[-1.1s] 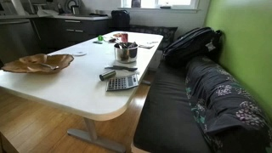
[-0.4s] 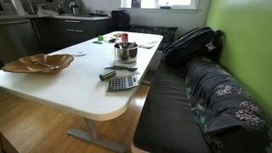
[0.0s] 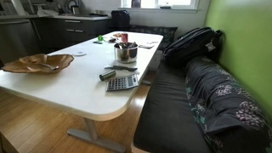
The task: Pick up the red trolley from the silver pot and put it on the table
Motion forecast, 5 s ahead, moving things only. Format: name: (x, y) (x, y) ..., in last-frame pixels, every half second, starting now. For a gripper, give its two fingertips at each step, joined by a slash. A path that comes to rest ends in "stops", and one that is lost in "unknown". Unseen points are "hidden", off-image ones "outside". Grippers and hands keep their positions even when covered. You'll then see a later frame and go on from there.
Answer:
small red trolley: (125, 46) (125, 46) (125, 46) (125, 46) (125, 46) (125, 46) (125, 46) (125, 46) (124, 44) (123, 41) (107, 23)
gripper: outside (115, 18)/(107, 22) (121, 16)/(112, 19) (127, 31)/(116, 32) (134, 42)/(122, 43) (131, 42)/(118, 43) (130, 43)/(120, 45) (128, 45)/(121, 47) (125, 48)/(122, 49) (127, 39)/(126, 39) (111, 20)/(111, 20)

